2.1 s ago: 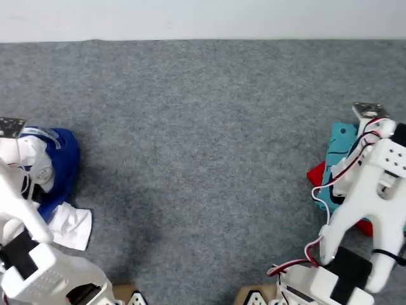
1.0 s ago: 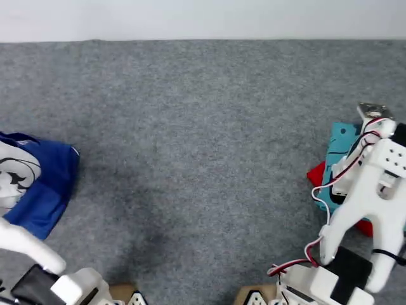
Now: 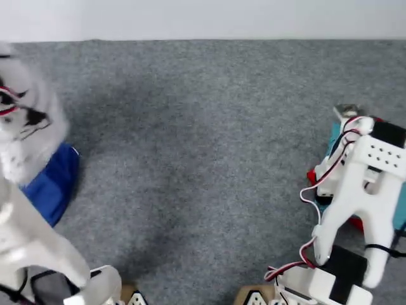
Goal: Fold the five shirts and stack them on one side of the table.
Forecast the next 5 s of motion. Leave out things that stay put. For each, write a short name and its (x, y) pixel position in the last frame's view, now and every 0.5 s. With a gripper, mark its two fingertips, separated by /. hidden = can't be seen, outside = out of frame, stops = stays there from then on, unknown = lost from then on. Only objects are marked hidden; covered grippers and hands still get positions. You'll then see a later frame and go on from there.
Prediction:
white printed T-shirt: (29, 121) (133, 143) (167, 158) (155, 167) (155, 167) (154, 167) (147, 168) (140, 168) (133, 168) stops
left gripper: (2, 70)/(6, 71) (84, 81)/(88, 83) (87, 110)/(96, 112) (37, 152)/(54, 151) (29, 156)/(46, 156) (32, 160)/(49, 161) (49, 158)/(68, 161) (66, 156)/(87, 160) (84, 154)/(105, 160) (92, 152)/(112, 160) (101, 151)/(118, 160)
right gripper: (327, 184)/(332, 186) (315, 184)/(320, 185) (284, 174)/(291, 172) (241, 156)/(251, 152) (214, 151)/(227, 146) (209, 145)/(215, 143) (199, 134)/(207, 130) (189, 122)/(199, 117) (180, 111)/(192, 104) (205, 107)/(217, 101) (230, 103)/(242, 99)

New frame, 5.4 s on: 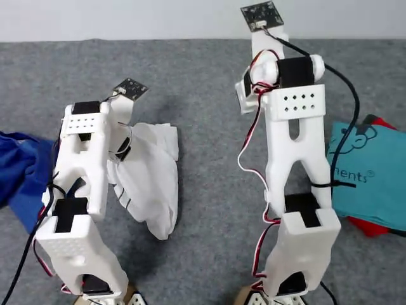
white printed T-shirt: (133, 168) (133, 168) (133, 168) (133, 168) (122, 167) (93, 164) (68, 175) (58, 183) (55, 184) (74, 168) (113, 142)
left gripper: (108, 149)/(124, 160) (111, 147)/(130, 161) (114, 148)/(132, 162) (118, 155)/(127, 162) (121, 159)/(125, 163) outside outside outside outside outside (2, 176)/(6, 177)
right gripper: (250, 100)/(262, 97) (250, 101)/(262, 98) (249, 102)/(261, 98) (249, 102)/(261, 98) (241, 105)/(253, 102) (219, 115)/(232, 110) (174, 138)/(187, 130) (151, 170)/(159, 164) (154, 171)/(158, 167) (191, 113)/(195, 110) (227, 66)/(232, 61)

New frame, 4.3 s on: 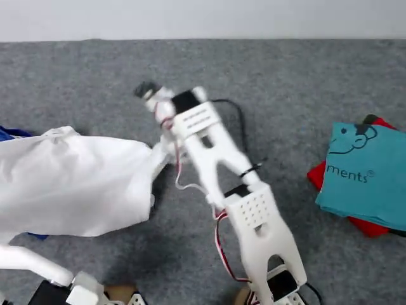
white printed T-shirt: (56, 183) (101, 146) (117, 149) (121, 154) (122, 154) (122, 153) (122, 152) (122, 154) (122, 155) (122, 154) (128, 147)
left gripper: outside outside (8, 174)/(12, 175) (11, 173)/(16, 173) (11, 173)/(16, 173) (12, 172)/(17, 172) (14, 171)/(19, 171) (15, 170)/(20, 170) (15, 170)/(20, 170) (16, 170)/(21, 170) (25, 156)/(31, 156)
right gripper: (166, 146)/(171, 142) (227, 64)/(231, 60) (217, 87)/(226, 80) (179, 146)/(190, 136) (152, 181)/(160, 173) (151, 172)/(156, 167) (158, 159)/(164, 154) (157, 175)/(166, 167) (156, 185)/(162, 179) (160, 182)/(165, 178) (182, 142)/(187, 138)

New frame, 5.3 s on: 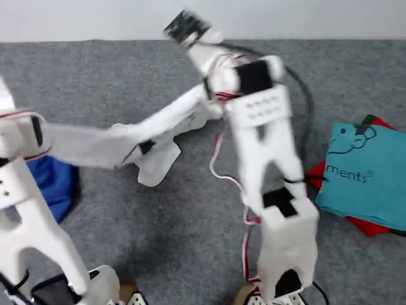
white printed T-shirt: (136, 139) (171, 98) (168, 137) (187, 166) (200, 178) (202, 177) (202, 177) (202, 175) (200, 169) (200, 169) (193, 154)
left gripper: (39, 135)/(45, 135) (0, 33)/(6, 33) (0, 37)/(5, 37) (98, 127)/(104, 129) (127, 194)/(131, 198) (127, 194)/(143, 211) (130, 197)/(138, 215) (133, 194)/(138, 208) (129, 186)/(132, 194) (129, 187)/(131, 193) (104, 146)/(108, 151)
right gripper: (208, 93)/(213, 89) (282, 51)/(288, 48) (304, 79)/(311, 76) (273, 126)/(278, 123) (273, 137)/(278, 133) (272, 130)/(277, 126) (273, 130)/(277, 126) (274, 127)/(278, 124) (278, 117)/(282, 113) (279, 112)/(284, 109) (287, 102)/(291, 98)

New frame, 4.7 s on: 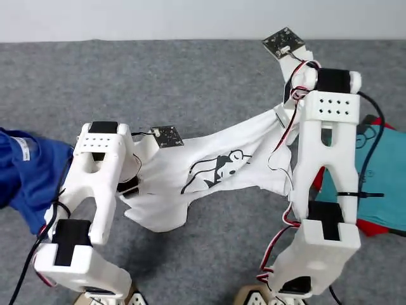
white printed T-shirt: (200, 170) (188, 143) (176, 116) (172, 126) (174, 161) (178, 174) (184, 173) (182, 156) (184, 158) (188, 169) (190, 174)
left gripper: (130, 190)/(132, 196) (86, 117)/(91, 121) (43, 45)/(51, 45) (19, 41)/(27, 40) (8, 82)/(16, 82) (43, 99)/(50, 100) (110, 100)/(115, 104) (106, 79)/(110, 83) (114, 102)/(118, 106) (125, 140)/(128, 144) (129, 170)/(132, 174)
right gripper: (279, 112)/(284, 109) (292, 96)/(296, 92) (304, 79)/(309, 75) (309, 93)/(315, 89) (309, 129)/(316, 125) (294, 129)/(299, 125) (268, 106)/(272, 102) (259, 84)/(263, 80) (259, 96)/(262, 92) (267, 125)/(269, 120) (276, 141)/(279, 137)

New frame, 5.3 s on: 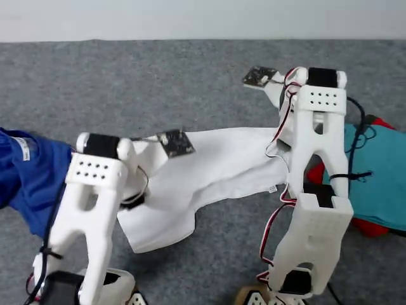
white printed T-shirt: (190, 177) (189, 179) stops
left gripper: (132, 201)/(134, 206) (130, 219)/(132, 232) (130, 226)/(132, 246) (125, 201)/(129, 219) (114, 170)/(124, 180) (103, 159)/(115, 166) (124, 173)/(136, 181) (124, 174)/(133, 180) (125, 174)/(130, 178) stops
right gripper: (280, 147)/(283, 143) (282, 159)/(285, 154) (281, 163)/(285, 155) (283, 139)/(291, 129) (270, 135)/(281, 127) (263, 137)/(275, 130) (265, 136)/(271, 133) (268, 129)/(274, 126) (270, 123)/(275, 121) (268, 127)/(273, 124) (266, 130)/(271, 128)

